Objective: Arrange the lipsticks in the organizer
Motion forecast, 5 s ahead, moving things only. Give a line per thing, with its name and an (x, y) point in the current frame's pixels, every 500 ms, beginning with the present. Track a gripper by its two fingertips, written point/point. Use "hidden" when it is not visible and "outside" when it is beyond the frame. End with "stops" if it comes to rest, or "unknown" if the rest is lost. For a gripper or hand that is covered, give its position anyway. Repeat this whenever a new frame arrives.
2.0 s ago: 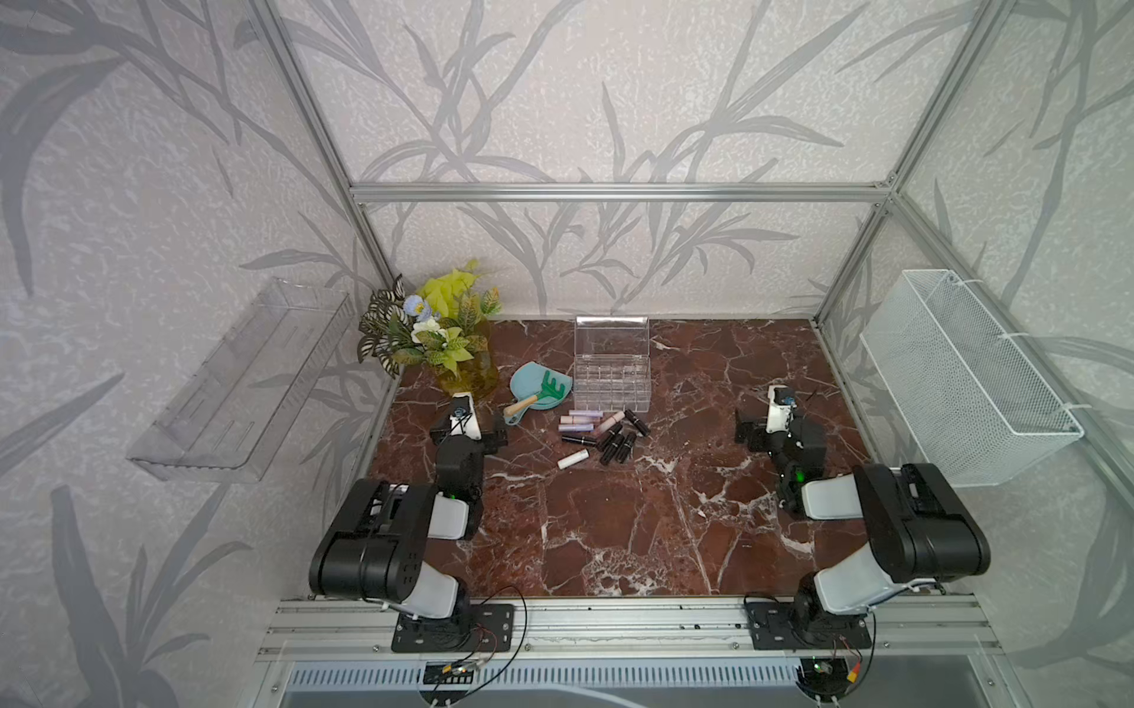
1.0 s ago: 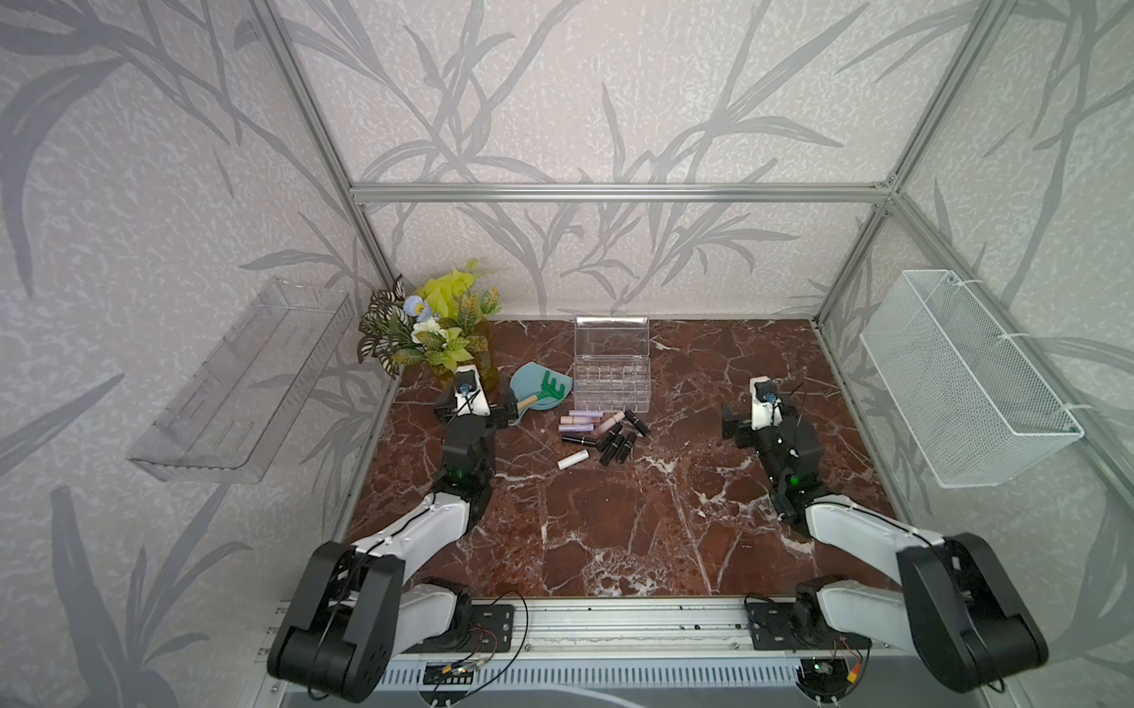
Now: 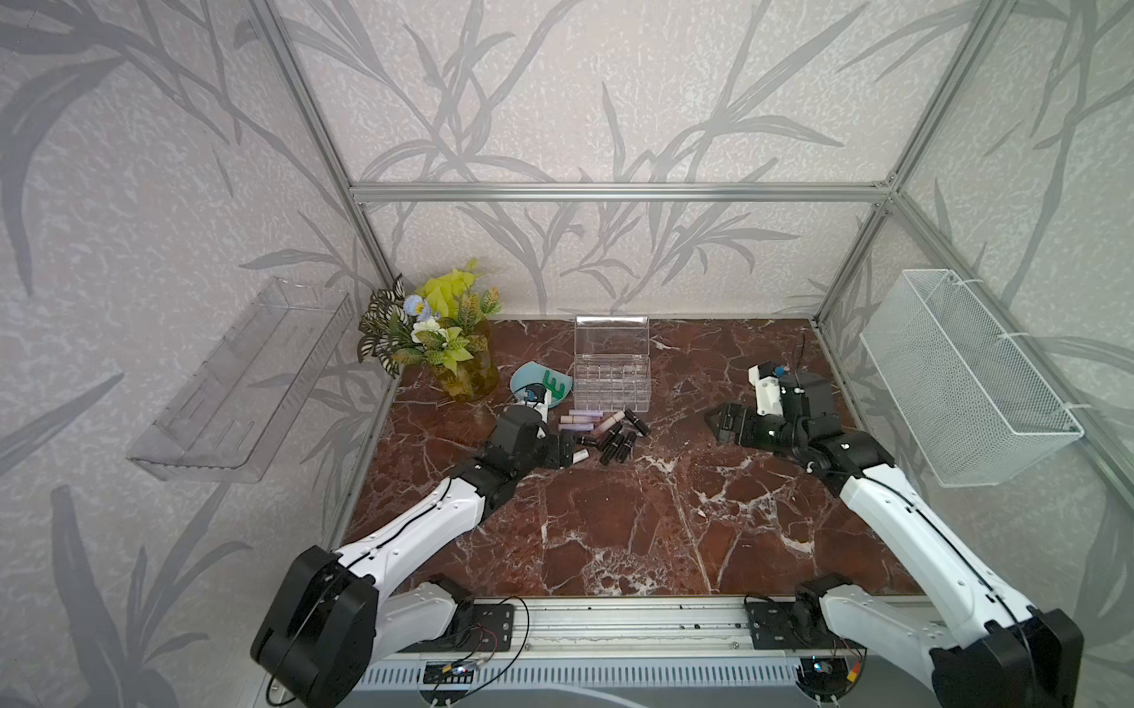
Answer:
white lipstick: (572, 458) (572, 458) hidden hidden hidden (629, 458) stops
robot's left gripper: (541, 430)/(576, 434) (549, 450)/(581, 456) (554, 459)/(583, 466) (569, 459)/(582, 463) (577, 464)/(584, 466) (620, 460)/(625, 464) stops
robot's right gripper: (705, 417)/(739, 424) (698, 432)/(727, 435) (694, 436)/(722, 439) (693, 438)/(720, 440) (687, 436)/(716, 439) (652, 416)/(665, 422) (627, 437)/(637, 441) (632, 445)/(642, 447) (632, 446)/(641, 447) (629, 439)/(636, 440) (626, 442)/(632, 442)

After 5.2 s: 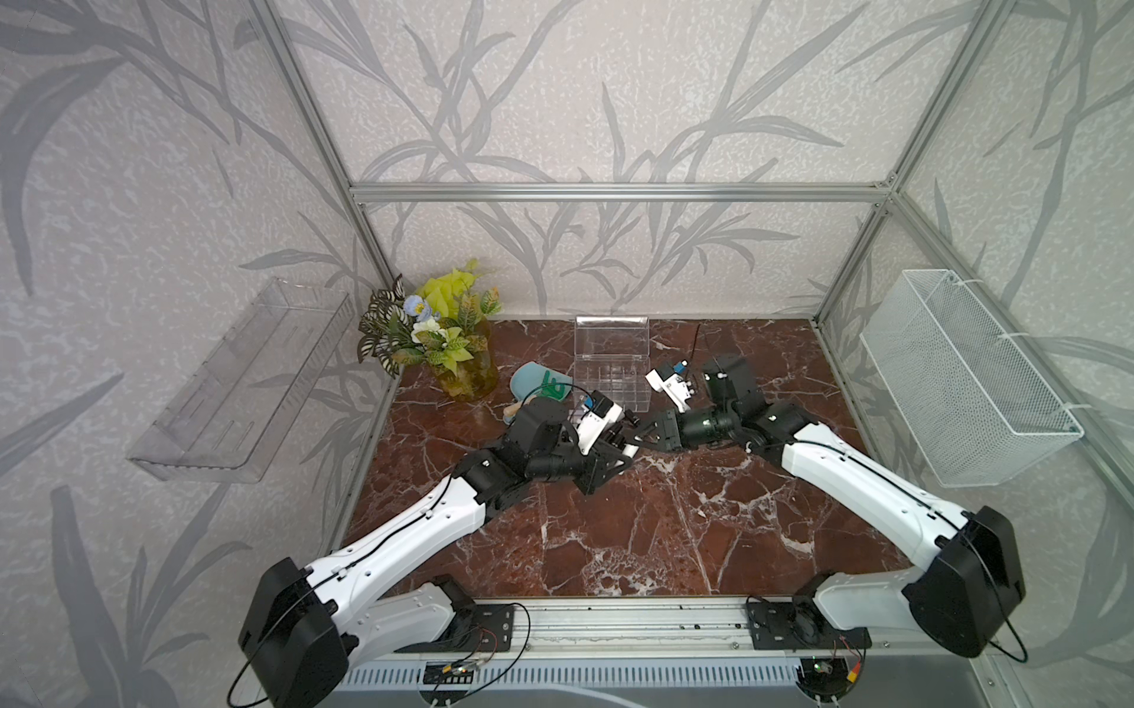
white lipstick: (631, 450) (639, 431) (654, 393) hidden hidden hidden hidden hidden (641, 373) stops
robot's left gripper: (626, 457)/(631, 462) (600, 433)/(634, 458) (578, 423)/(618, 443) (575, 434)/(614, 451) (575, 435)/(614, 452) (574, 438)/(613, 455) (574, 437)/(613, 454) (574, 439)/(613, 456) (575, 447)/(613, 463) (585, 450)/(614, 461) (595, 453)/(614, 461)
robot's right gripper: (628, 442)/(631, 442) (633, 428)/(638, 427) (652, 375)/(659, 374) (643, 354)/(649, 352) (640, 349)/(647, 347) (642, 363)/(648, 361) (640, 360)/(646, 358) (639, 363)/(647, 361) (632, 360)/(652, 354) (663, 419)/(683, 415) (677, 457)/(696, 455)

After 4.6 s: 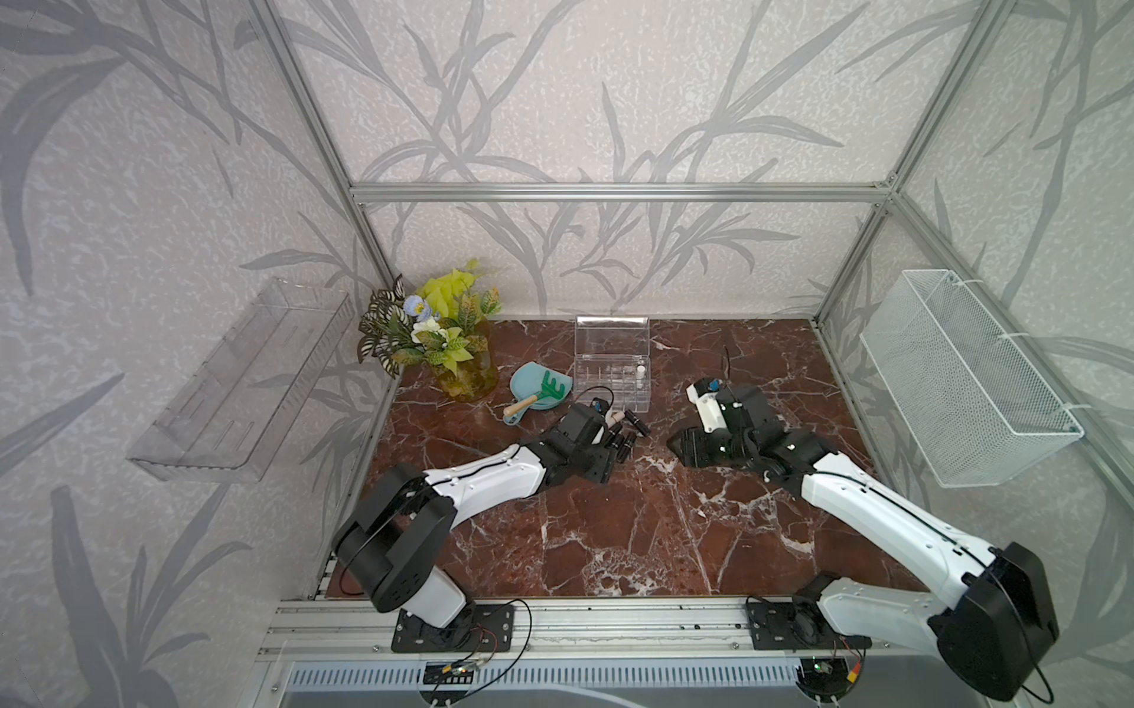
robot's left gripper: (589, 450)/(615, 461) (597, 451)/(615, 459) (599, 455)/(614, 462) (603, 457)/(615, 462) (605, 457)/(615, 462) (606, 454)/(613, 457) (618, 435)/(625, 438) (627, 435)/(633, 440) stops
robot's right gripper: (668, 442)/(688, 439) (677, 458)/(696, 455) (678, 460)/(697, 457) (678, 460)/(697, 457) (678, 461)/(698, 458) (678, 463)/(697, 460) (665, 416)/(688, 419) (647, 396)/(655, 403) (641, 404)/(651, 409) (637, 409)/(644, 412) (637, 408)/(640, 409)

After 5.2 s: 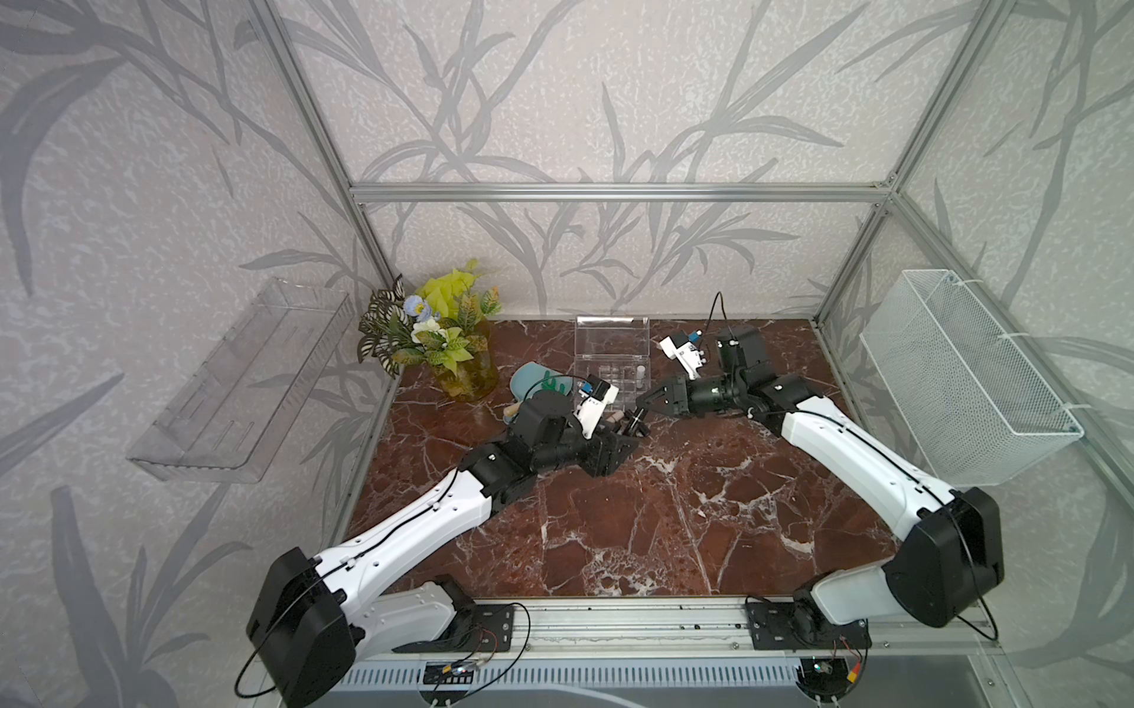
black lipstick: (634, 423) (634, 404) (633, 387) (631, 370) (629, 368) (629, 370) hidden (629, 372) stops
robot's left gripper: (617, 428)/(638, 444) (600, 419)/(629, 435) (595, 423)/(624, 439) (589, 428)/(617, 440) (585, 424)/(612, 433) (586, 425)/(613, 434) (587, 427)/(613, 436) (594, 432)/(618, 440) (609, 446)/(631, 455) (613, 449)/(633, 457) (623, 446)/(639, 453)
robot's right gripper: (637, 404)/(640, 405) (636, 381)/(642, 380) (631, 353)/(637, 352) (628, 351)/(634, 349) (626, 347)/(632, 345) (626, 351)/(633, 350) (625, 360)/(639, 356) (642, 345)/(661, 341) (673, 432)/(691, 430) (678, 460)/(695, 459) (680, 459)/(696, 458)

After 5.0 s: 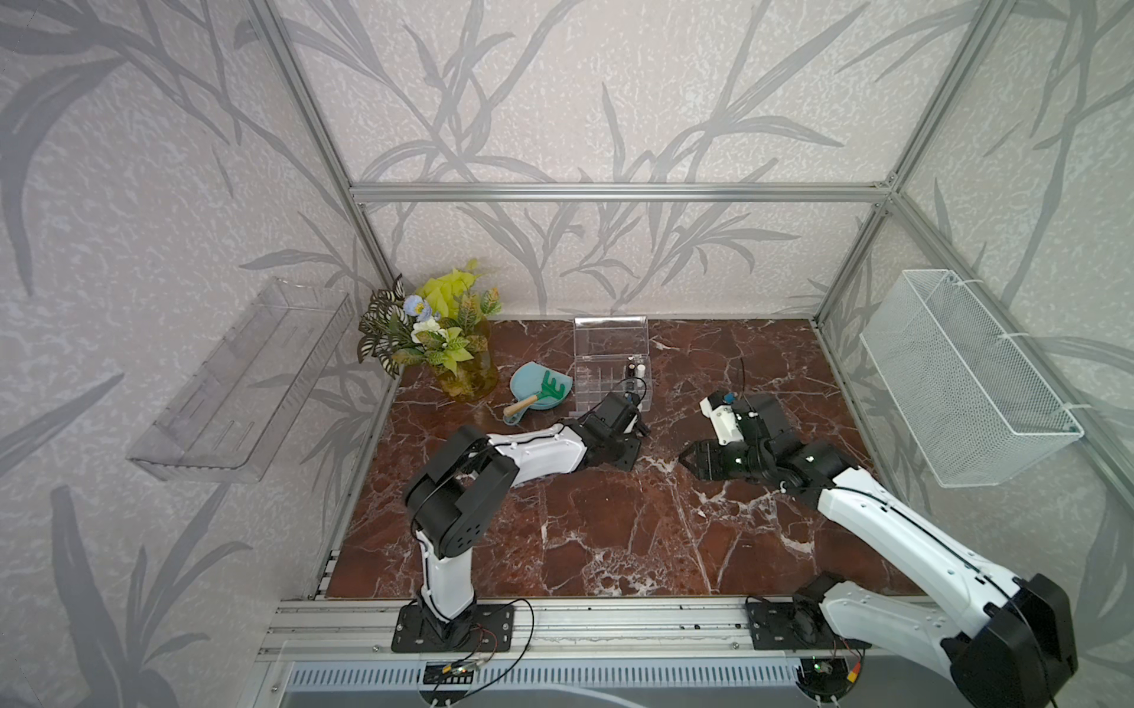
black lipstick: hidden hidden hidden (647, 430) (653, 432) (656, 432) (657, 432) (657, 432) (655, 421) (651, 402) (643, 375)
robot's left gripper: (623, 446)/(639, 453) (624, 453)/(635, 458) (629, 455)/(636, 458) (646, 436)/(652, 440) (649, 439)/(655, 443) (651, 441)/(657, 446) (652, 442)/(658, 447) (650, 443)/(656, 448) (643, 437)/(661, 452) (612, 417)/(648, 437) (586, 420)/(621, 430)
robot's right gripper: (680, 459)/(696, 458) (683, 460)/(700, 459) (685, 462)/(701, 461) (669, 429)/(682, 432) (663, 421)/(674, 424) (661, 419)/(671, 422) (660, 421)/(668, 423) (656, 424)/(664, 426) (655, 423)/(660, 424) (653, 389)/(660, 389) (641, 362)/(649, 360)

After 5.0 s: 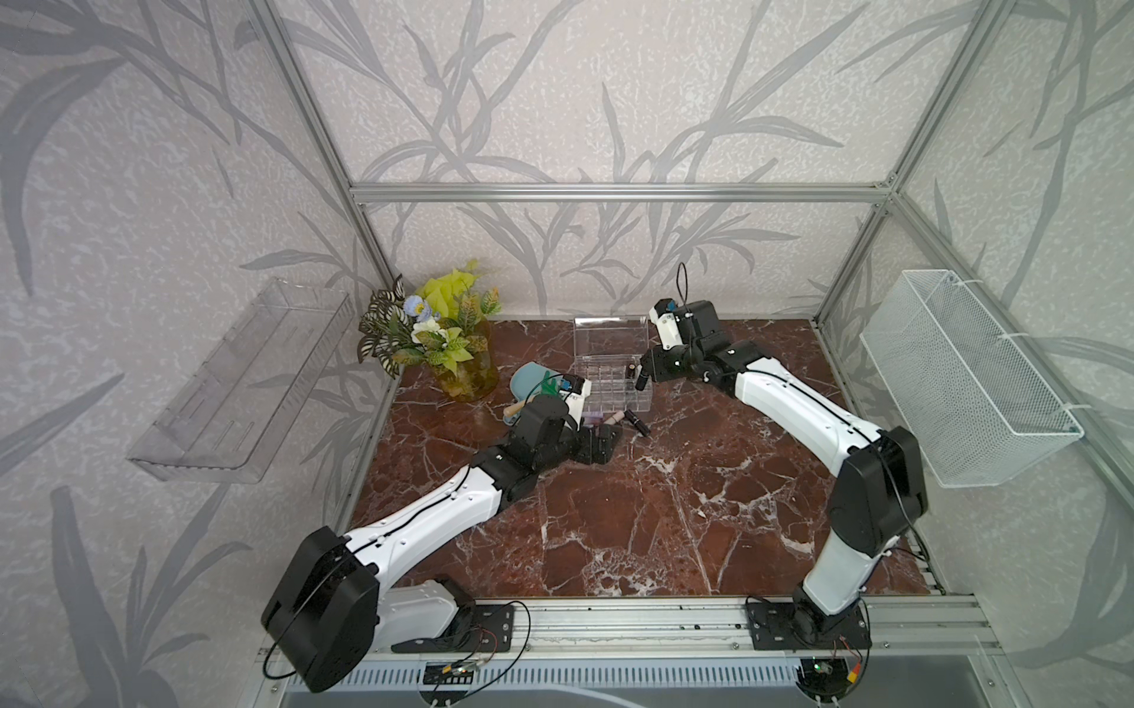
black lipstick: (643, 375) (623, 368) (617, 366) (617, 366) (617, 370) hidden hidden (618, 372) stops
robot's left gripper: (586, 420)/(621, 430) (580, 421)/(612, 428) (567, 428)/(598, 431) stops
robot's right gripper: (641, 362)/(649, 360) (619, 350)/(626, 348) (613, 351)/(621, 349) (613, 352)/(620, 349) (611, 354)/(618, 351) (612, 362)/(622, 358) (615, 352)/(633, 345) (652, 427)/(670, 420) (639, 438)/(655, 431) (637, 431)/(653, 425) (637, 428)/(652, 423)

